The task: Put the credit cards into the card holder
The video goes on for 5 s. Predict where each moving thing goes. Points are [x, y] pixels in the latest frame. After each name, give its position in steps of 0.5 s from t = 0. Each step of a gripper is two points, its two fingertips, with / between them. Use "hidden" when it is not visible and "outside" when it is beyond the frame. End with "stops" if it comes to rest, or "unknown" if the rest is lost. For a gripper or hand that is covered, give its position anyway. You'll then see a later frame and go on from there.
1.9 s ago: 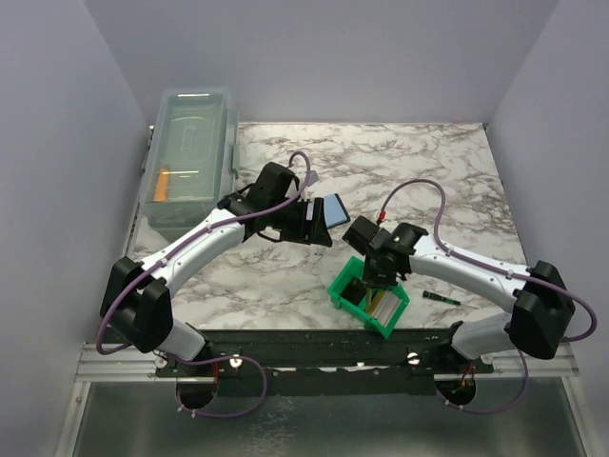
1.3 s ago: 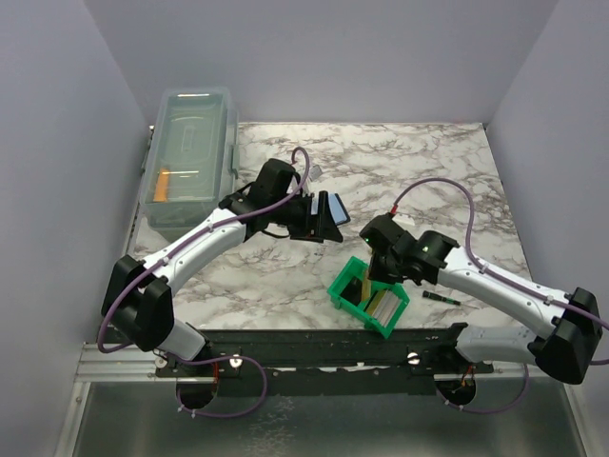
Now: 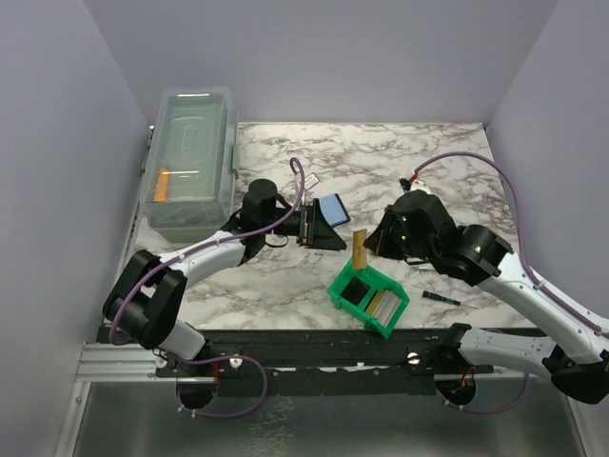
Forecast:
gold credit card: [359, 248] [349, 239] [346, 228] [342, 215] [327, 199] [316, 211] [331, 204] [340, 206] [336, 202] [314, 210] [312, 213]
robot's left gripper: [341, 247]/[347, 245] [349, 243]/[350, 243] [349, 241]/[349, 240] [340, 223]/[340, 223] [327, 204]/[327, 204] [314, 215]/[314, 215] [330, 209]/[330, 209] [334, 208]/[336, 207] [334, 196]/[334, 196] [313, 209]/[313, 209] [310, 213]/[310, 213]
robot's right gripper: [367, 241]/[367, 241] [358, 231]/[358, 231] [356, 224]/[356, 224] [356, 220]/[373, 223] [352, 196]/[375, 199] [334, 196]/[351, 200] [338, 200]/[342, 203] [342, 203]/[342, 203] [342, 189]/[344, 192] [337, 192]/[344, 195] [333, 204]/[335, 205]

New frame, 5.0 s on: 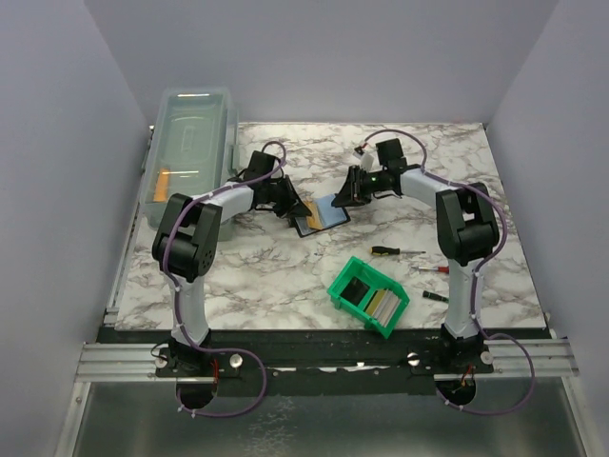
gold credit card: [312, 213] [313, 215] [314, 215] [316, 213] [316, 212] [319, 212] [322, 211] [326, 210] [330, 211] stops
robot's left gripper: [310, 213]/[310, 213] [312, 212]/[312, 212] [312, 214]/[312, 214] [313, 212]/[313, 212] [313, 212]/[313, 212] [315, 212]/[315, 212] [319, 210]/[319, 210] [323, 209]/[323, 209] [328, 210]/[328, 210] [321, 213]/[331, 204] [322, 215]/[331, 209]

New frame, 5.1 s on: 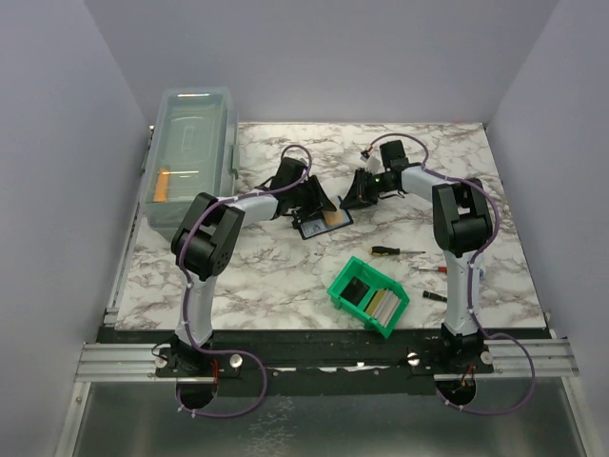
robot's left gripper: [325, 215]/[335, 209] [316, 221]/[332, 215] [298, 216]/[318, 212] [295, 229]/[309, 227] [302, 228]/[305, 227] [306, 228]/[309, 228] [308, 232]/[312, 231] [299, 230]/[313, 226] [303, 221]/[317, 216] [313, 198]/[315, 197] [315, 208]/[315, 208]
robot's right gripper: [340, 207]/[341, 208] [340, 207]/[343, 208] [339, 206]/[350, 209] [341, 209]/[354, 213] [337, 213]/[347, 219] [322, 208]/[331, 214] [316, 210]/[325, 216] [326, 214]/[329, 215] [327, 218]/[330, 219] [319, 217]/[324, 218] [313, 218]/[316, 218]

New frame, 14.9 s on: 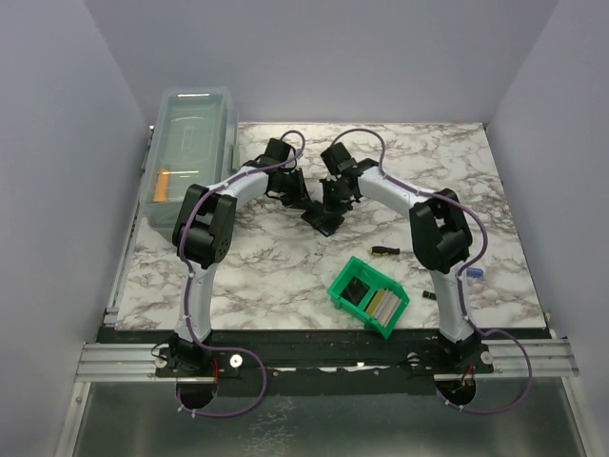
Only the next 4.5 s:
black folding card holder: [323, 218] [323, 218] [322, 217] [322, 217] [322, 217] [322, 217] [322, 218] [322, 218] [353, 213] [422, 221]
robot's left gripper: [314, 209]/[314, 209] [313, 212]/[315, 211] [323, 214]/[323, 214] [323, 218]/[323, 218] [321, 219]/[321, 219] [319, 219]/[319, 219] [304, 187]/[318, 181] [291, 188]/[310, 186] [287, 190]/[306, 190] [285, 192]/[304, 193]
robot's right gripper: [327, 219]/[327, 219] [327, 221]/[327, 221] [326, 220]/[326, 220] [326, 220]/[326, 220] [326, 220]/[326, 220] [326, 218]/[327, 218] [323, 214]/[347, 209] [312, 224]/[333, 211] [352, 208]/[368, 207] [437, 214]/[464, 229]

